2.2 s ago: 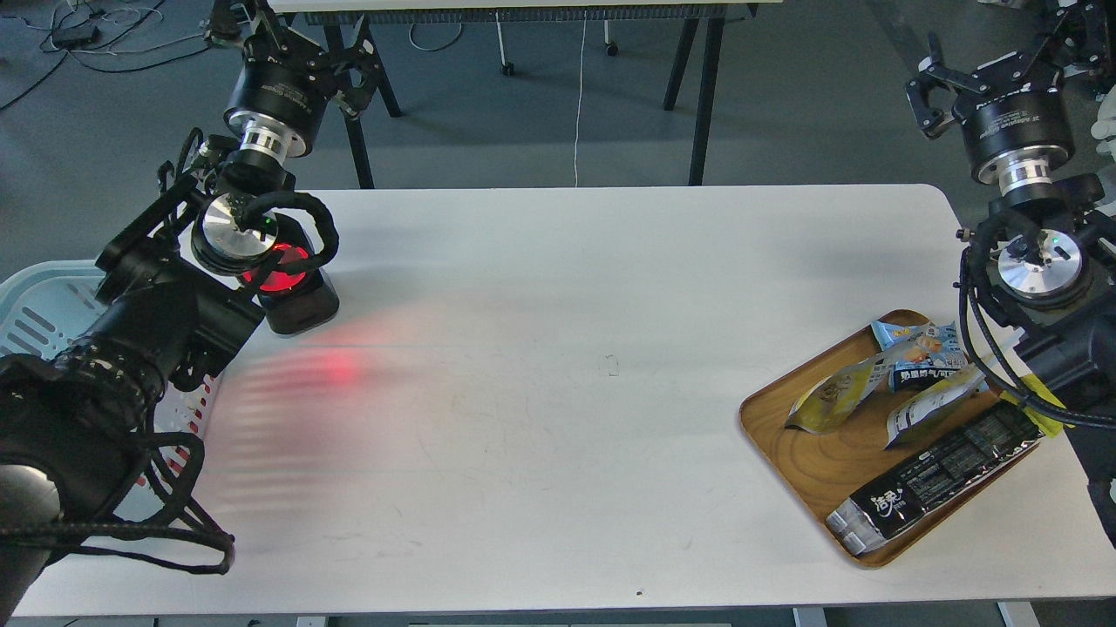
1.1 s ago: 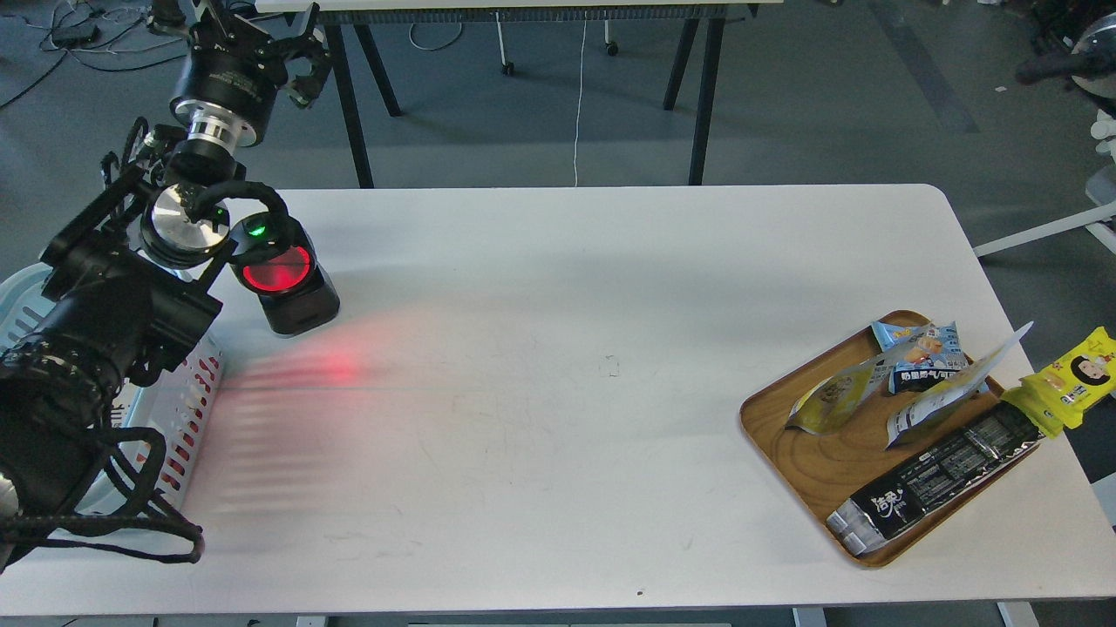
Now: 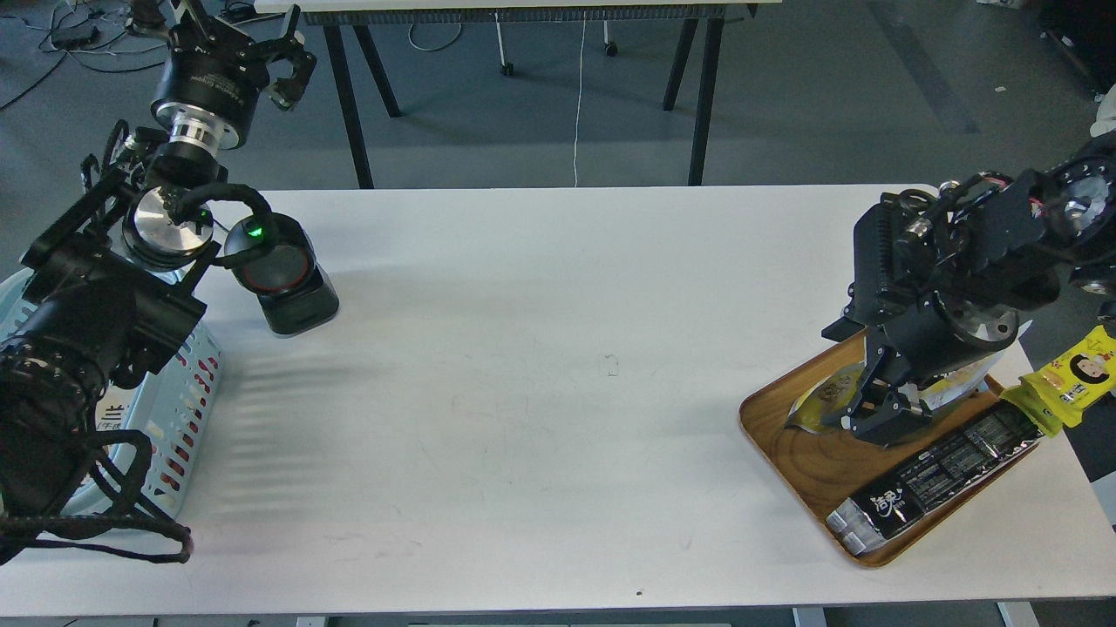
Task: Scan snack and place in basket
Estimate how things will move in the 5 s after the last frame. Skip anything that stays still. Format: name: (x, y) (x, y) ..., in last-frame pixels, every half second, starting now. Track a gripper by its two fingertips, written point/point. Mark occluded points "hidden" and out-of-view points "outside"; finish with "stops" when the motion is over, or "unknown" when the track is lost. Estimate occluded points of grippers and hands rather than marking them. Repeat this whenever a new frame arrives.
yellow and white snack pouch: (844, 390) (843, 390) (835, 382) (784, 362) (657, 344) (570, 356) (532, 362) (516, 350) (544, 359) (559, 371) (560, 373)
robot's left gripper: outside/(302, 13) outside/(297, 15) outside/(294, 20) outside/(284, 14) outside/(282, 15) outside/(275, 14) outside/(277, 18) outside/(279, 23) outside/(279, 22) outside/(267, 16) outside
robot's right gripper: (824, 414)/(826, 335) (851, 377)/(857, 324) (853, 348)/(853, 348) (822, 311)/(822, 311) (675, 300)/(675, 300) (583, 338)/(583, 338) (544, 327)/(544, 327) (530, 317)/(530, 317) (535, 322)/(535, 314) (519, 340)/(520, 294) (537, 175)/(577, 101)

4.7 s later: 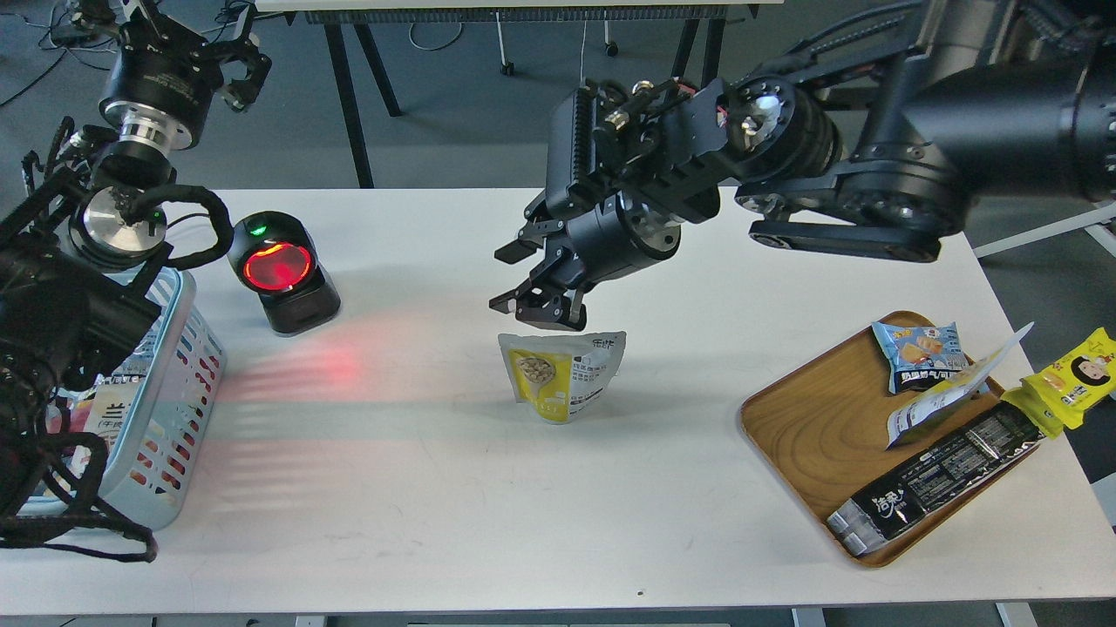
yellow and white snack pouch: (560, 373) (560, 373) (560, 373) (560, 373) (560, 373) (560, 373) (560, 374) (561, 370) (518, 352) (430, 320) (365, 308)
robot's left gripper: outside/(256, 15) outside outside (617, 98)/(566, 94) (599, 321)/(562, 258) (597, 361)/(570, 295) (574, 366)/(559, 331) (565, 341)/(563, 337) (559, 337)/(559, 337) (446, 290)/(446, 290) (346, 263)/(346, 263)
robot's right gripper: (498, 307)/(505, 245) (598, 112)/(648, 64) outside/(845, 25) outside/(918, 40) (1003, 29)/(919, 92) (982, 13)/(896, 74) (983, 1)/(895, 63) outside/(895, 52) outside/(905, 29) outside/(905, 24) outside

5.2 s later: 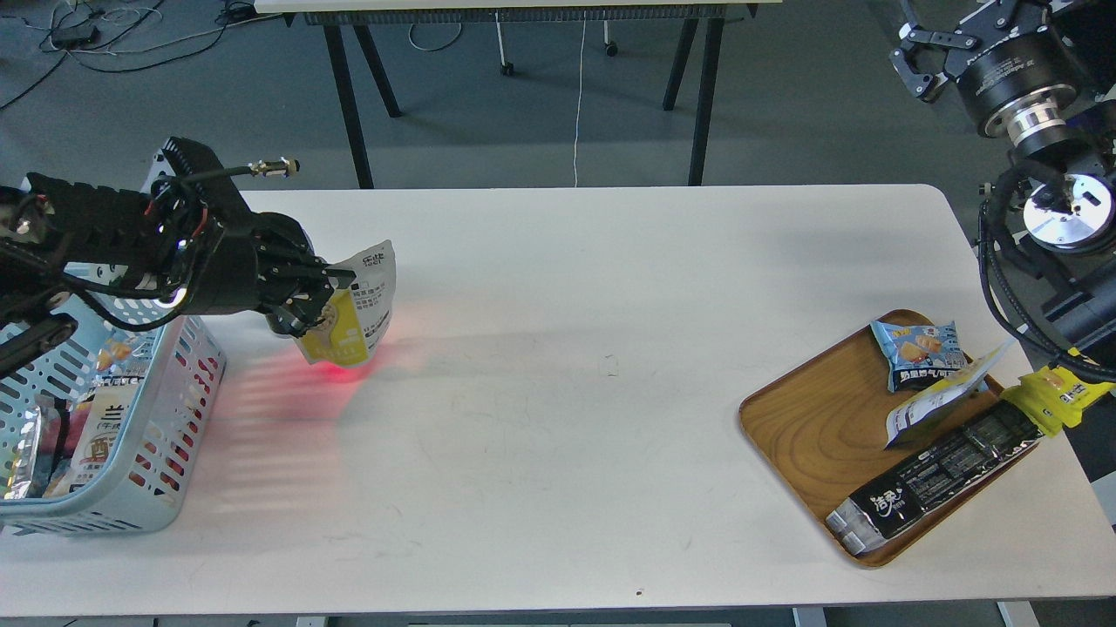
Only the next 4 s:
yellow and white snack pouch: (345, 308) (344, 312) (338, 301) (275, 244) (85, 188) (71, 258) (148, 327) stops
robot's left gripper: (339, 271)/(339, 271) (337, 273)/(337, 273) (332, 263)/(332, 263) (277, 206)/(277, 206) (51, 145)/(51, 145) (25, 214)/(22, 213) (56, 230)/outside (151, 65)/(103, 82) outside

